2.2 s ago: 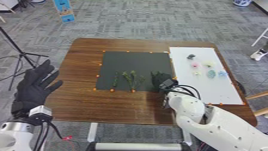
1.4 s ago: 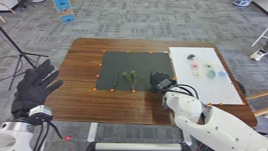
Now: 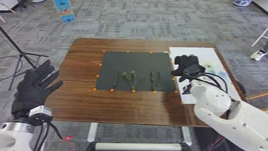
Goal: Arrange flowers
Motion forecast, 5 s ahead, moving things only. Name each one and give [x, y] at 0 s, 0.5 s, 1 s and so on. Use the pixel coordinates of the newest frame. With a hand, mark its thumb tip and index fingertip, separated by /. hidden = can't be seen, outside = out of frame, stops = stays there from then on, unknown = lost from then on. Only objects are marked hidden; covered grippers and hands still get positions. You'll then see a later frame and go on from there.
white flower: hidden [197, 74] [197, 74] hidden hidden hidden [134, 54] [121, 67] [106, 73] [100, 71] [101, 74]
left hand: [28, 71]/[49, 60] [28, 70]/[48, 60] [27, 70]/[47, 60] [27, 70]/[47, 60] [27, 70]/[47, 59] [21, 67]/[43, 57] [10, 59]/[36, 45] [6, 53]/[35, 38] [9, 50]/[38, 35] [15, 47]/[43, 31] [19, 44]/[46, 29]
right hand: [172, 73]/[176, 61] [200, 77]/[206, 62] [198, 79]/[202, 68] [196, 78]/[199, 69] [195, 77]/[197, 70] [190, 75]/[191, 67] [152, 63]/[149, 55] [123, 69]/[117, 63] [108, 75]/[101, 68] [102, 74]/[94, 67] [102, 75]/[94, 68]

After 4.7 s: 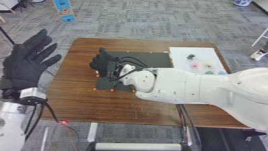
white flower: [99, 72] [102, 75] [104, 77] [105, 78] stops
teal flower: [209, 75] [209, 75] [209, 75] [209, 75] [209, 75] hidden hidden [209, 75] [208, 75] [205, 75] [192, 68]
left hand: [18, 45]/[45, 30] [19, 43]/[47, 28] [20, 43]/[47, 28] [20, 45]/[47, 29] [23, 51]/[49, 36] [25, 58]/[50, 44] [25, 62]/[50, 48] [26, 62]/[51, 49] [27, 62]/[52, 49] [25, 62]/[49, 49] [21, 62]/[46, 48]
right hand: [100, 74]/[92, 67] [103, 76]/[95, 69] [103, 76]/[95, 67] [103, 74]/[96, 64] [120, 62]/[115, 49] [167, 64]/[169, 51] [199, 73]/[204, 61] [206, 78]/[211, 67] [206, 80]/[210, 70] [205, 79]/[206, 70] [194, 71]/[193, 63]

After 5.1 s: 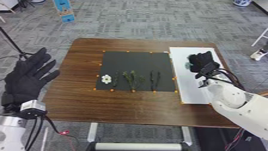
teal flower: [189, 66] [144, 57] [119, 62] [121, 63] [119, 60] [117, 61] [115, 63] [114, 64] [115, 65] [116, 65] hidden
left hand: [20, 62]/[45, 48] [23, 59]/[48, 46] [26, 57]/[51, 43] [34, 49]/[59, 36] [37, 48]/[62, 34] [38, 47]/[62, 33] [39, 46]/[63, 32] stops
right hand: [191, 70]/[190, 61] [148, 60]/[144, 52] [123, 65]/[117, 57] [124, 65]/[119, 57] [121, 62]/[116, 55] [119, 64]/[113, 56] [118, 65]/[111, 58] [116, 66]/[109, 59] [117, 67]/[110, 59] stops

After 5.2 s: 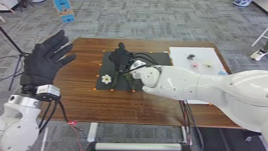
blue flower: [223, 74] [223, 74] [223, 74] [223, 74] hidden hidden [221, 74] [202, 68] [163, 60] [134, 63] [127, 65]
left hand: [39, 44]/[64, 31] [39, 45]/[63, 31] [36, 48]/[61, 34] [33, 54]/[57, 41] [34, 58]/[58, 45] [33, 60]/[56, 47] [30, 61]/[54, 48] [25, 61]/[49, 48] [19, 63]/[44, 50] [17, 67]/[41, 55] [19, 66]/[42, 53]
right hand: [118, 68]/[110, 58] [120, 67]/[113, 56] [135, 62]/[131, 49] [174, 58]/[180, 44] [205, 67]/[215, 53] [213, 74]/[220, 62] [218, 78]/[222, 68] [202, 71]/[202, 63] [166, 64]/[163, 56] [139, 67]/[134, 60] [131, 68]/[125, 61]

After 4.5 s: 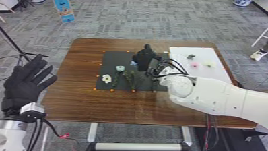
blue flower: [134, 63] [127, 65] [123, 68] [126, 70] [130, 70] [131, 71] stops
right hand: [139, 67]/[134, 60] [131, 68]/[125, 61] [127, 70]/[121, 63] [130, 72]/[123, 65] [133, 73]/[127, 65] [134, 73]/[128, 64] [136, 66]/[130, 55] [160, 47]/[159, 26] [188, 53]/[193, 38] [192, 63]/[197, 52] [190, 67]/[193, 57]

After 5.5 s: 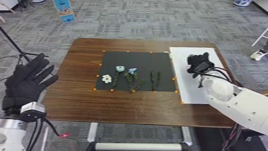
pink flower: hidden hidden hidden [149, 60] [146, 65] hidden hidden hidden hidden hidden [142, 75]
right hand: [188, 70]/[189, 61] [190, 72]/[191, 63] [189, 68]/[188, 59] [161, 63]/[158, 56] [148, 67]/[143, 59] [141, 72]/[135, 64] [137, 74]/[131, 67] [139, 72]/[133, 64] [140, 73]/[134, 65] [139, 72]/[135, 63] [138, 71]/[135, 60]

